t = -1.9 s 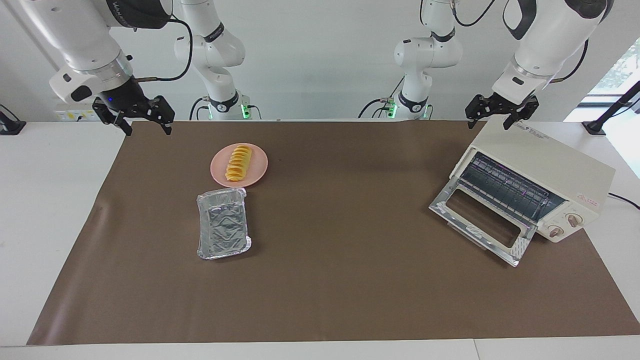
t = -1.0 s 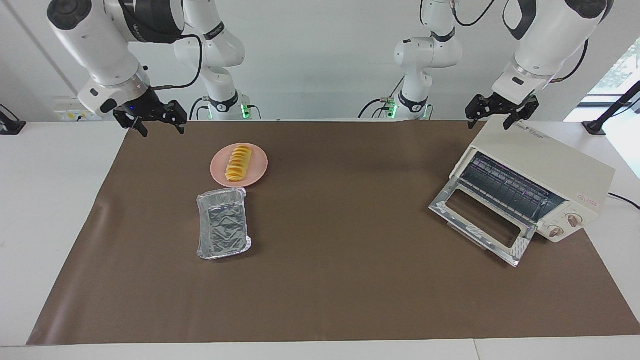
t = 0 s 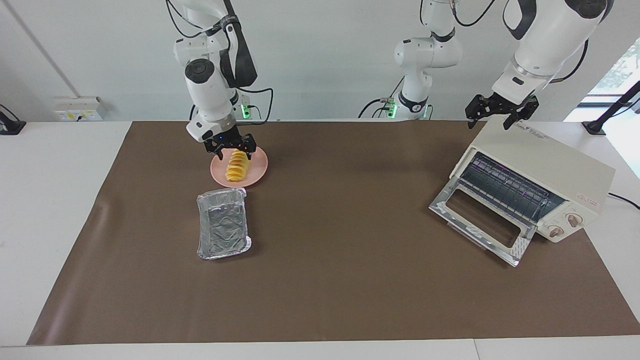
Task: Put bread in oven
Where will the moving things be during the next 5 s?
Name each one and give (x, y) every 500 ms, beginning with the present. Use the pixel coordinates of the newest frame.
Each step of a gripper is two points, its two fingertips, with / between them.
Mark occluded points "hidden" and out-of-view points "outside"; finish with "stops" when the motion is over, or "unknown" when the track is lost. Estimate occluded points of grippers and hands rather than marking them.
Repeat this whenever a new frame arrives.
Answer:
yellow ridged bread: (238, 163) (238, 163) (238, 163) (237, 161) (215, 150) (208, 183) (221, 217) (234, 224) stops
robot's right gripper: (222, 159)/(248, 159) (223, 162)/(248, 163) (227, 163)/(247, 163) (235, 163)/(240, 163) (215, 144)/(218, 144) (203, 182)/(206, 182) (219, 216)/(222, 215) (231, 224)/(234, 223) (217, 226)/(234, 223) (183, 225)/(212, 220) (187, 225)/(210, 221)

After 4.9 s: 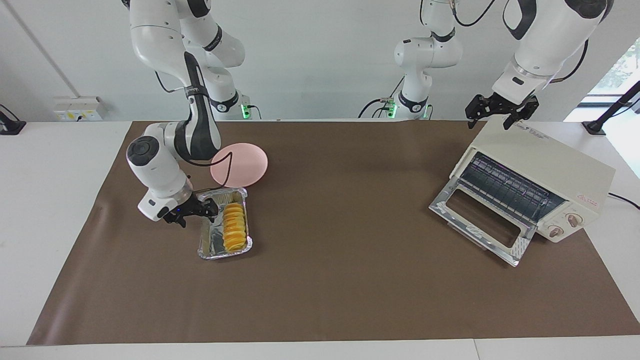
yellow ridged bread: (234, 227) (231, 226) (267, 228) (305, 229) (335, 230) stops
aluminium foil tray: (223, 224) (222, 224) (259, 224) (298, 224) (329, 226) stops
robot's left gripper: (472, 126)/(505, 127) (472, 126)/(505, 127) (472, 126)/(505, 127) (472, 126)/(505, 127) (472, 126)/(505, 127) (472, 126)/(505, 127) (472, 126)/(505, 127) (471, 126)/(504, 127) (446, 124)/(479, 128) (376, 171)/(409, 171) (328, 192)/(359, 191)
robot's right gripper: (184, 225)/(211, 220) (194, 224)/(203, 223) (214, 224)/(215, 224) (282, 214)/(282, 214) (308, 217)/(308, 217) (305, 219)/(311, 219) (263, 207)/(292, 209) (172, 177)/(206, 176) (142, 152)/(178, 152) stops

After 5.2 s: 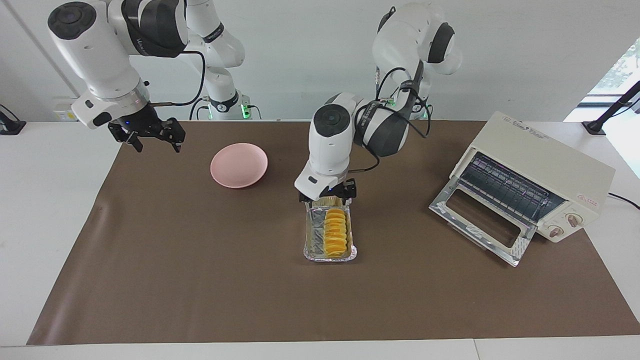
yellow ridged bread: (335, 232) (335, 232) (335, 232) (334, 231) (333, 230) (361, 226) (414, 218) (468, 207) (493, 200) (502, 193) (507, 190)
aluminium foil tray: (329, 227) (329, 227) (329, 227) (329, 227) (328, 226) (356, 224) (410, 217) (466, 207) (490, 201) (499, 194) (505, 191)
robot's left gripper: (312, 205)/(342, 202) (297, 217)/(325, 214) (294, 220)/(321, 216) (293, 222)/(314, 217) (300, 220)/(304, 219) (315, 220)/(316, 220) (384, 216)/(384, 216) (442, 218)/(442, 218) (467, 208)/(467, 208) (474, 200)/(474, 200) (484, 197)/(485, 196)

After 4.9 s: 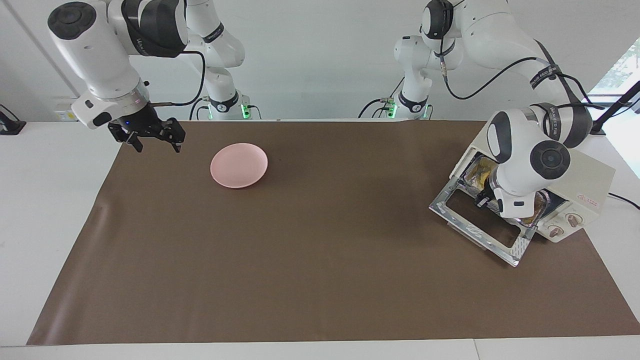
robot's left gripper: (482, 197)/(482, 197) (489, 195)/(490, 195) (491, 195)/(491, 194) (485, 204)/(498, 190) (494, 205)/(521, 189) (498, 169)/(532, 163) (484, 137)/(519, 134) (477, 126)/(511, 126) (475, 132)/(509, 132) stops

